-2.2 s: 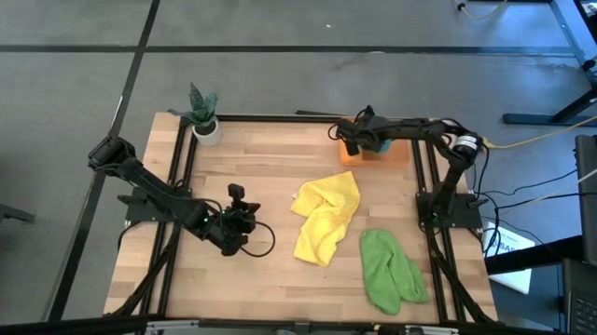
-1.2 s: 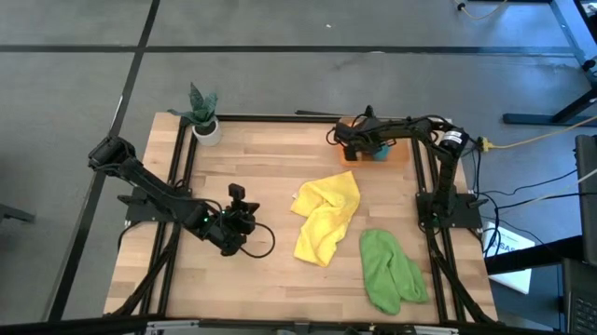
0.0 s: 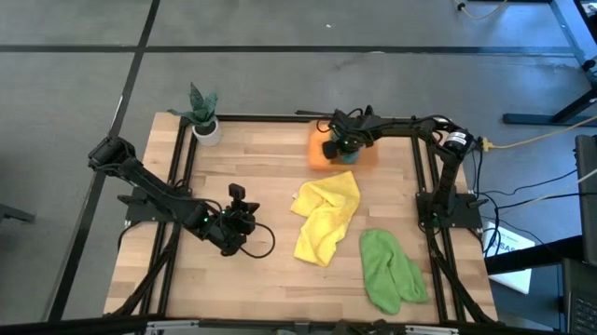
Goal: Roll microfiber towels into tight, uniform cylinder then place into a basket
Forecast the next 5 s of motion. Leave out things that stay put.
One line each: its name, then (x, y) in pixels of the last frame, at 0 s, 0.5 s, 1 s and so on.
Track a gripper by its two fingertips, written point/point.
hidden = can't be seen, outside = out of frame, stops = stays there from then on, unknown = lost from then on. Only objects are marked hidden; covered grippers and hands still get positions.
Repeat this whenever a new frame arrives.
robot's left gripper: (259, 205)/(259, 205) (259, 205)/(259, 205) (260, 201)/(260, 201) (263, 196)/(263, 197) (263, 198)/(263, 198) (264, 198)/(264, 198) (262, 197)/(262, 197) (245, 206)/(245, 206) (238, 221)/(239, 221) (244, 221)/(244, 221) (243, 227)/(243, 227)
robot's right gripper: (340, 151)/(341, 151) (330, 152)/(336, 150) (330, 140)/(337, 137) (355, 137)/(362, 134) (350, 145)/(357, 142) (343, 156)/(349, 152) (347, 141)/(354, 136) (334, 174)/(341, 168) (312, 211)/(317, 203) (316, 237)/(319, 229) (321, 255)/(321, 246)

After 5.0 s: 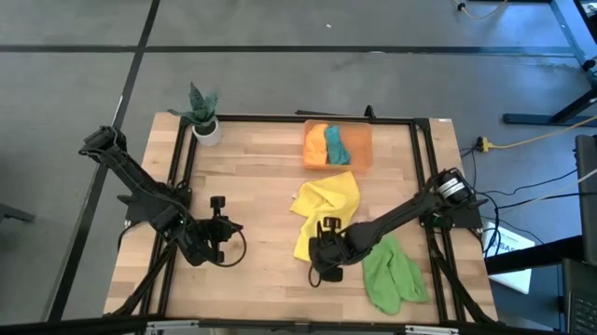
robot's right gripper: (321, 255)/(321, 246) (316, 254)/(315, 245) (316, 255)/(316, 249) (317, 255)/(317, 254) (320, 253)/(320, 253) (314, 254)/(314, 252) (315, 256)/(315, 253) (316, 260)/(316, 257) (318, 256)/(318, 248) stops

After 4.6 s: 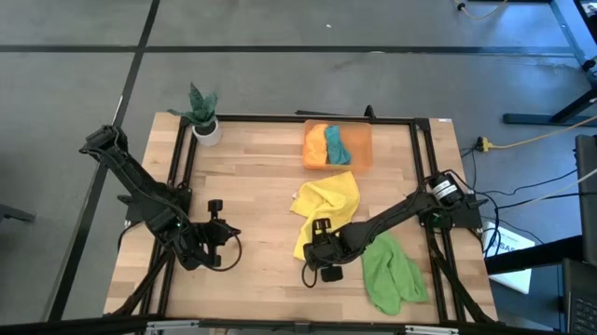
yellow microfiber towel: (326, 216) (326, 216) (325, 217) (322, 220) (318, 221) (315, 221) (311, 221) (308, 221) (308, 221) (307, 220) (300, 217)
robot's left gripper: (240, 232)/(240, 232) (240, 232)/(240, 232) (240, 232)/(240, 232) (241, 233)/(241, 234) (259, 256)/(259, 256) (261, 257)/(261, 257) (264, 250)/(263, 255) (269, 230)/(270, 236) (273, 225)/(275, 230) (269, 231)/(270, 235) (267, 228)/(269, 232)
robot's right gripper: (317, 255)/(315, 247) (319, 257)/(318, 252) (320, 257)/(320, 256) (316, 250)/(315, 250) (307, 234)/(307, 234) (300, 224)/(300, 224) (288, 218)/(288, 218) (288, 218)/(288, 218) (288, 219)/(288, 218) (287, 216)/(287, 216) (281, 209)/(281, 209)

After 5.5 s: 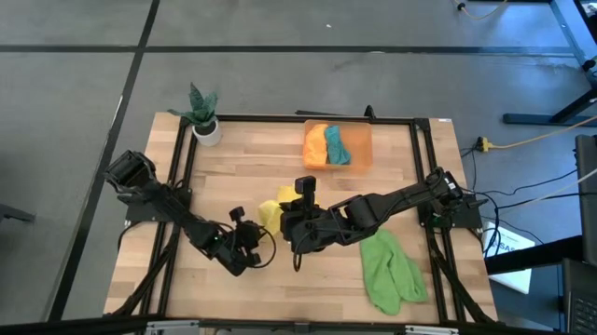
yellow microfiber towel: (291, 213) (286, 212) (275, 207) (275, 178) (273, 169) (272, 195) (271, 218) (269, 230) (267, 235) (267, 233) (267, 230)
robot's left gripper: (264, 229)/(265, 233) (256, 223)/(256, 223) (237, 193)/(237, 193) (232, 147)/(232, 147) (232, 145)/(232, 145) (222, 203)/(222, 203) (226, 251)/(226, 251) (221, 281)/(221, 281) (220, 288)/(220, 288) (221, 287)/(221, 287) (229, 266)/(229, 266)
robot's right gripper: (280, 206)/(280, 206) (283, 209)/(283, 209) (296, 202)/(296, 202) (307, 162)/(307, 162) (304, 151)/(304, 151) (316, 215)/(316, 214) (314, 260)/(314, 259) (315, 278)/(315, 277) (311, 277)/(311, 277) (303, 261)/(303, 260) (304, 254)/(304, 254)

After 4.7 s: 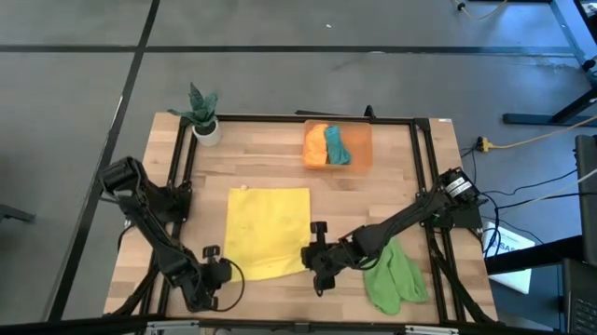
yellow microfiber towel: (267, 233) (267, 228) (268, 224) (268, 220) (267, 216) stops
robot's left gripper: (226, 281)/(226, 281) (229, 257)/(229, 257) (231, 237)/(231, 237) (227, 224)/(227, 224) (224, 212)/(224, 212) (224, 203)/(224, 203) (226, 200)/(226, 200) (227, 197)/(227, 197) (228, 191)/(231, 196) (237, 206)/(239, 210) (227, 211)/(229, 215)
robot's right gripper: (302, 256)/(302, 256) (303, 249)/(303, 249) (309, 227)/(309, 227) (309, 210)/(309, 210) (308, 202)/(309, 202) (309, 195)/(309, 195) (310, 196)/(310, 196) (309, 199)/(311, 194) (308, 201)/(311, 193) (300, 229)/(300, 219) (299, 237)/(299, 228)

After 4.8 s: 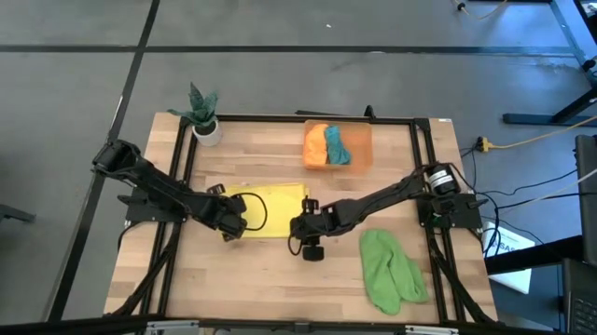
yellow microfiber towel: (266, 211) (264, 214) (262, 225) (261, 231) (262, 235) (264, 236) (265, 236) (265, 236) (265, 236) (268, 234) (267, 227)
robot's left gripper: (231, 208)/(233, 213) (226, 218)/(228, 222) (228, 235)/(229, 239) (228, 244)/(229, 249) (234, 257)/(235, 261) (236, 266)/(236, 270) (240, 272)/(239, 277) (229, 249)/(230, 254) (226, 241)/(227, 245) (232, 252)/(232, 256) (233, 255)/(234, 259)
robot's right gripper: (299, 237)/(298, 228) (298, 232)/(299, 223) (301, 235)/(301, 227) (304, 242)/(304, 233) (305, 239)/(305, 231) (306, 225)/(307, 217) (303, 224)/(304, 215) (295, 242)/(295, 233) (297, 239)/(297, 231) (299, 230)/(299, 221) (297, 215)/(297, 206)

